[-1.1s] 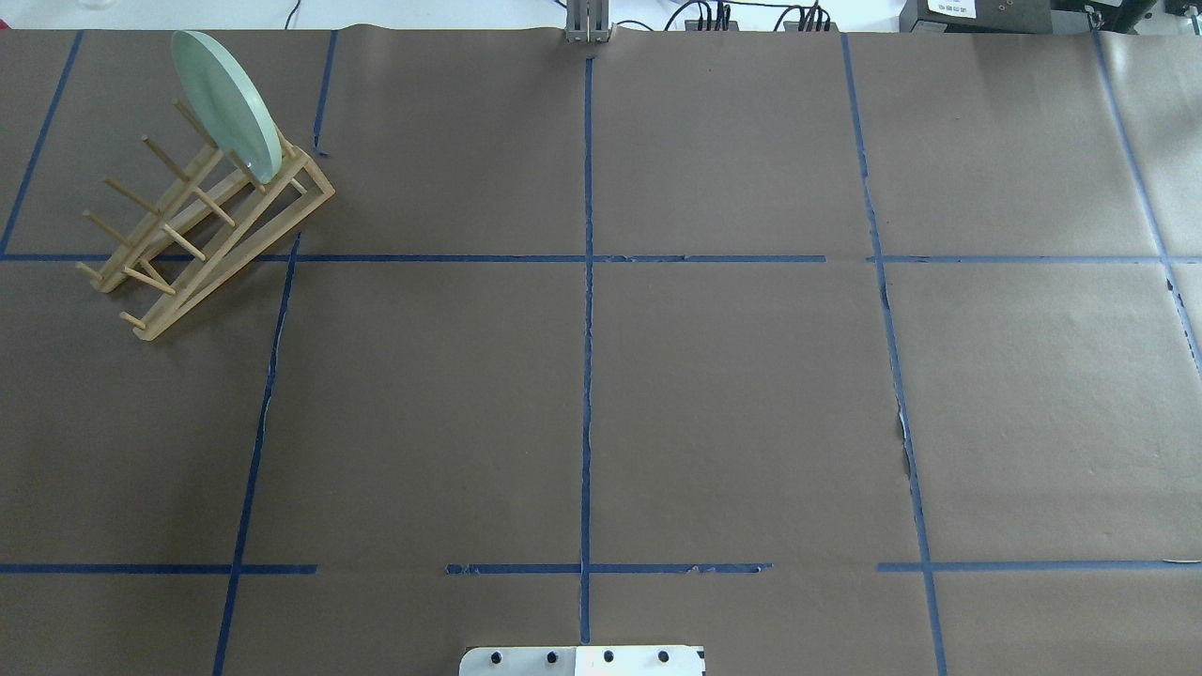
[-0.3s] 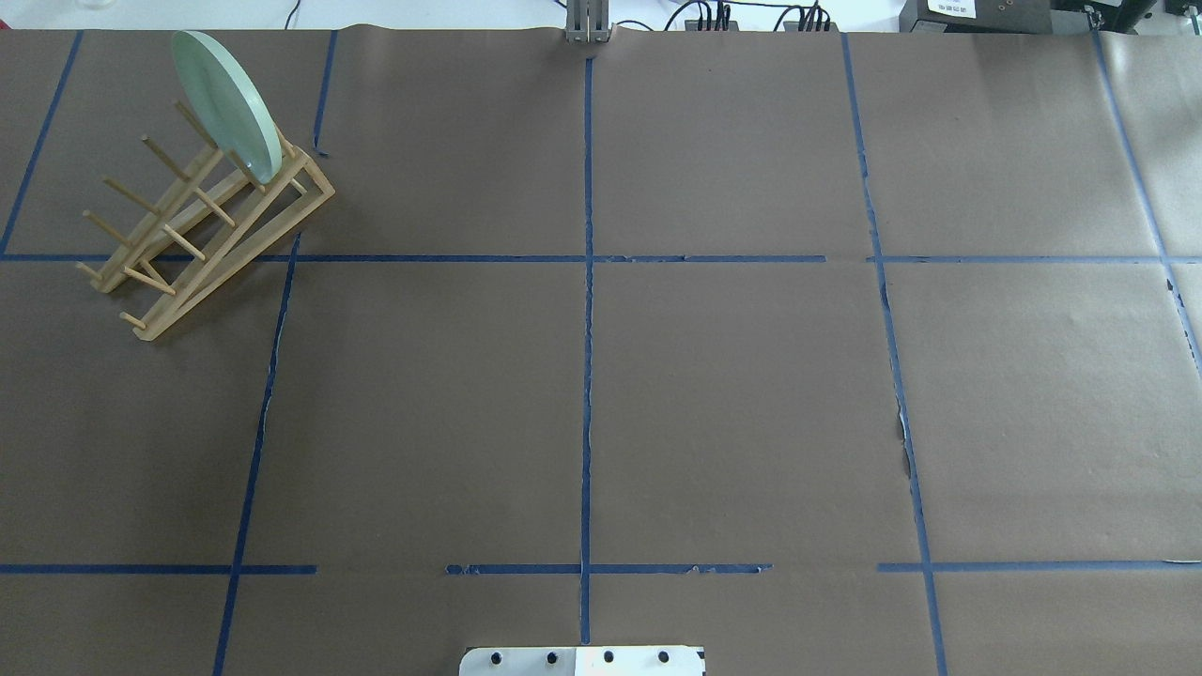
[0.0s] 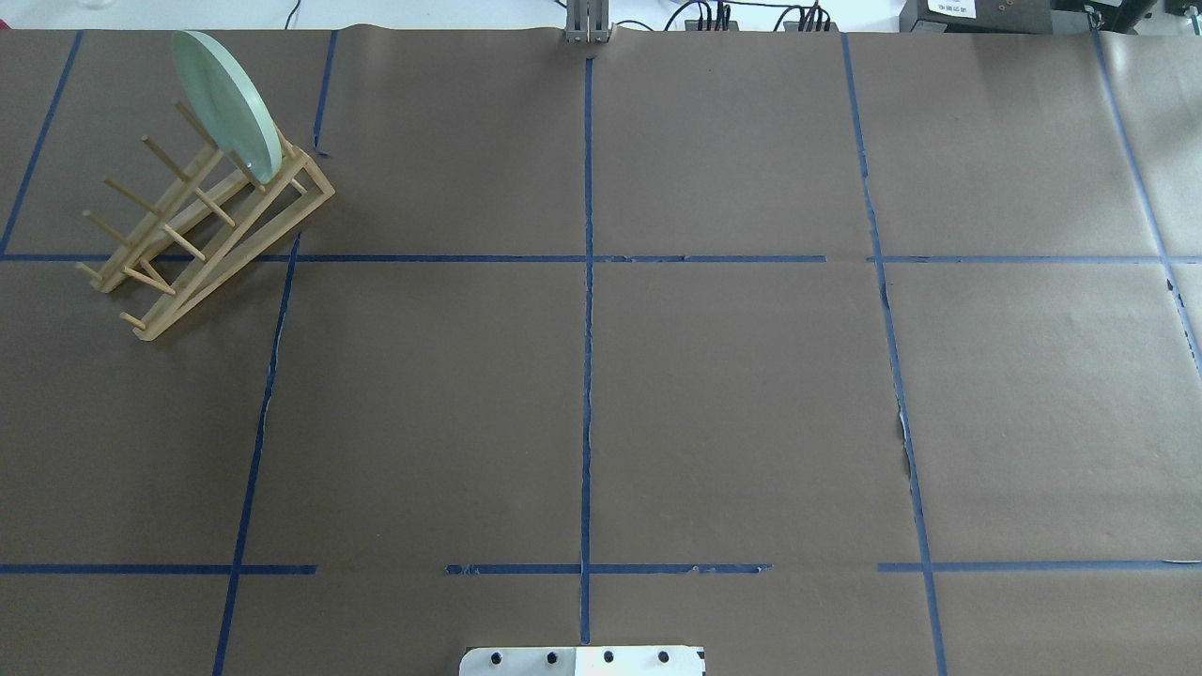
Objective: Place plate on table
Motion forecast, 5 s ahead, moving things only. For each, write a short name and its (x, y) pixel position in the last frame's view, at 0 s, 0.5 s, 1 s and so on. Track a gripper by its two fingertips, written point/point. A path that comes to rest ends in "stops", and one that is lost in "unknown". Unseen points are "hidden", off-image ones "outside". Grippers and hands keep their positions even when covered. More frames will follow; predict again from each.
pale green plate: (227, 105) (227, 105) (227, 105) (223, 106) (215, 107) (186, 38) (270, 21) (369, 196) (392, 323) (406, 374) (406, 374)
black robot gripper: outside outside outside (198, 25)/(176, 80) (202, 30)/(188, 52) outside outside (415, 133)/(400, 139) (436, 290)/(428, 294) (455, 334)/(439, 315) (426, 298)/(396, 265)

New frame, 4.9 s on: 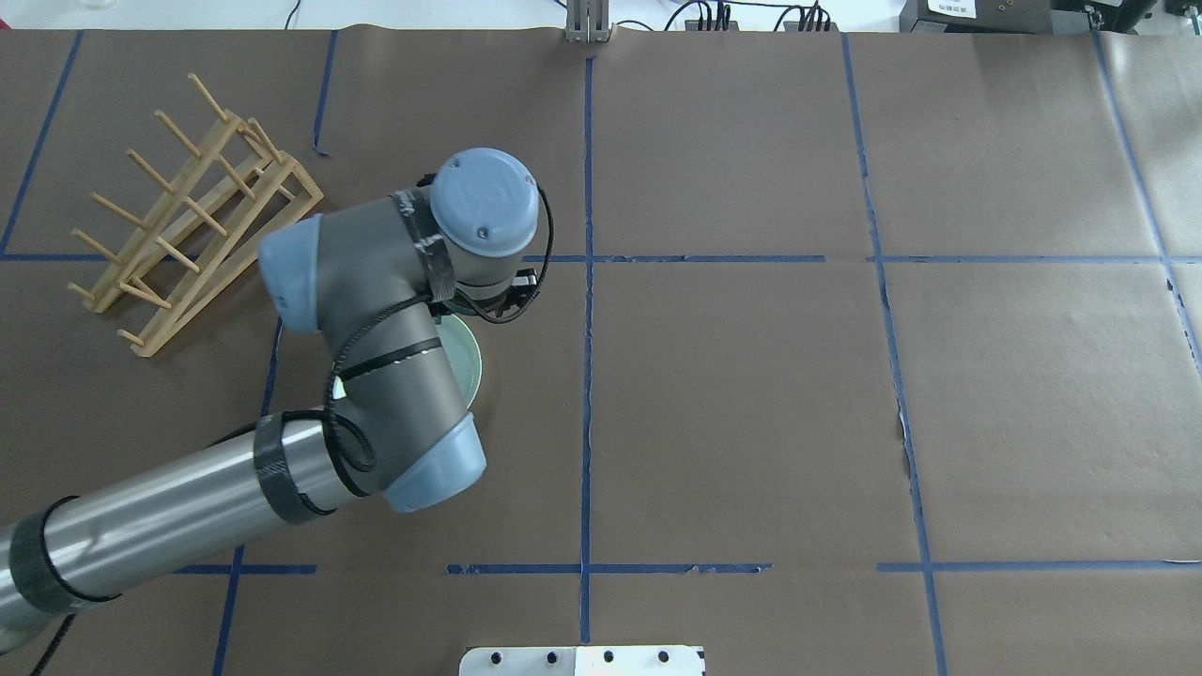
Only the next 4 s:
black robot gripper: (464, 330)/(430, 285) (324, 210)/(304, 210) outside outside outside outside outside outside outside

